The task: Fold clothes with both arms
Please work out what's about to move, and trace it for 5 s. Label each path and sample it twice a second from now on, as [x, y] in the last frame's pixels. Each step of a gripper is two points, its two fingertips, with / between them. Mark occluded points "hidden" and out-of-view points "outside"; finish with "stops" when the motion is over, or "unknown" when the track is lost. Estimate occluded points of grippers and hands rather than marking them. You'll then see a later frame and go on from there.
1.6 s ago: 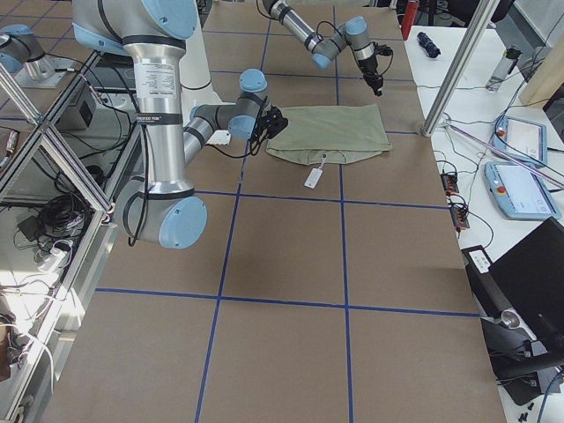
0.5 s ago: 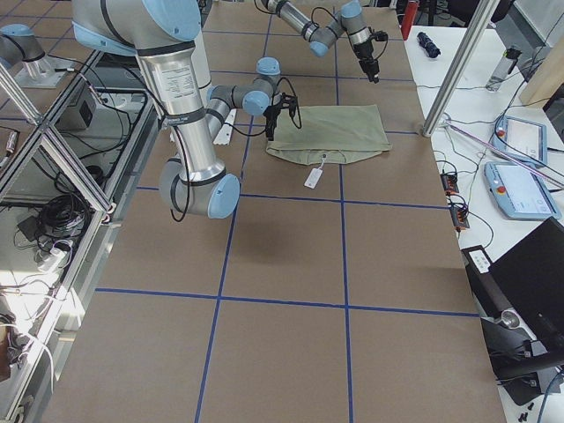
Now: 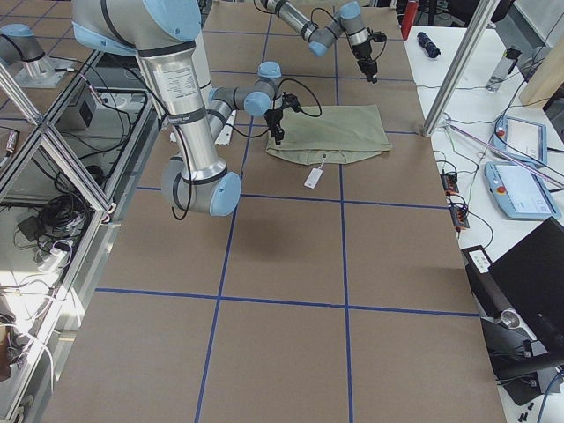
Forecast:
robot's right gripper: [274, 136]/[278, 145] [275, 140]/[278, 144] [276, 143]/[277, 144] [277, 149]/[277, 149] [268, 157]/[269, 159] [267, 145]/[273, 156] [276, 136]/[268, 150] [280, 141]/[265, 152] [279, 145]/[265, 156] [276, 150]/[268, 157] [274, 150]/[271, 152]

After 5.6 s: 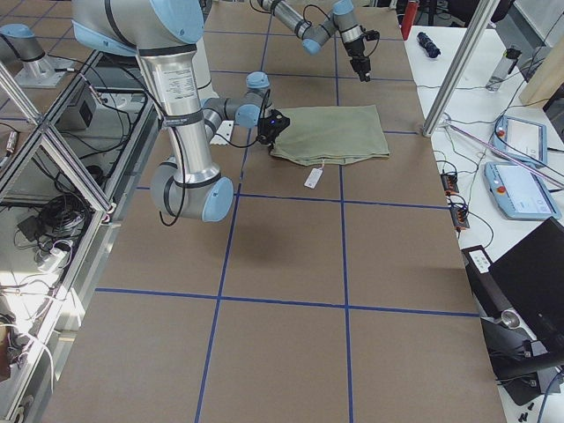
robot's left gripper: [367, 82]/[371, 82] [333, 89]/[338, 89] [289, 96]/[294, 96] [261, 106]/[266, 109] [257, 109]/[261, 111] [260, 110]/[264, 112] [263, 109]/[264, 109] [260, 91]/[261, 91] [293, 83]/[294, 83] [327, 88]/[327, 88] [348, 96]/[349, 96]
robot's right gripper: [274, 148]/[272, 149] [268, 143]/[266, 144] [263, 143]/[262, 144] [262, 144]/[261, 145] [262, 144]/[260, 145] [262, 144]/[260, 145] [261, 144]/[260, 145] [258, 138]/[256, 139] [288, 127]/[286, 128] [323, 130]/[322, 131] [342, 139]/[341, 141]

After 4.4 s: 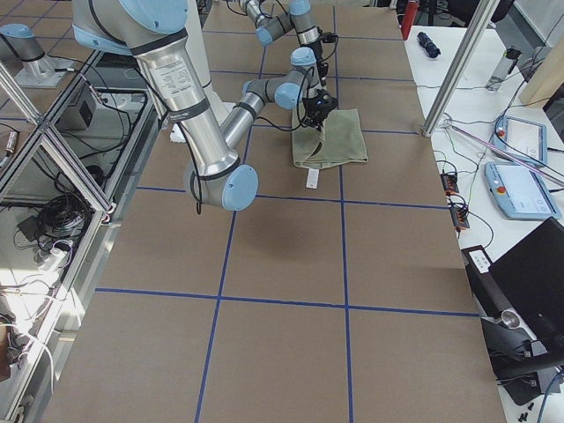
robot's left gripper: [321, 86]/[322, 86] [343, 94]/[343, 94] [367, 93]/[371, 95] [369, 81]/[373, 84] [356, 57]/[356, 59] [347, 23]/[345, 27] outside/[336, 0] outside stops
robot's right gripper: [318, 129]/[317, 130] [337, 137]/[336, 138] [365, 148]/[361, 158] [383, 158]/[379, 175] [385, 180]/[381, 201] [368, 225]/[368, 251] [338, 253]/[340, 282] [324, 241]/[327, 270] [319, 242]/[322, 271] [318, 247]/[321, 276] [317, 251]/[318, 280]

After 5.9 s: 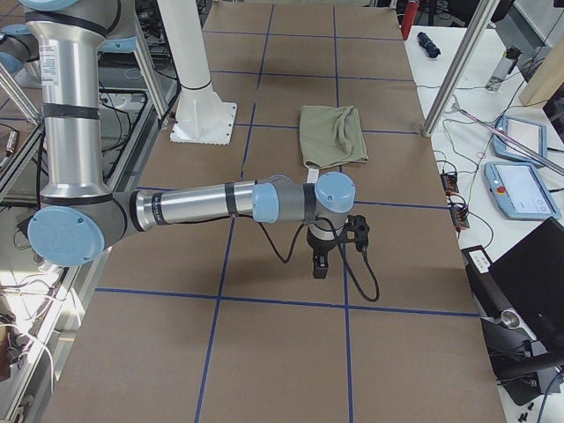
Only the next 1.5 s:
robot's right gripper: [315, 245]/[317, 274] [314, 246]/[315, 275] [313, 239]/[314, 268] [313, 232]/[314, 262]

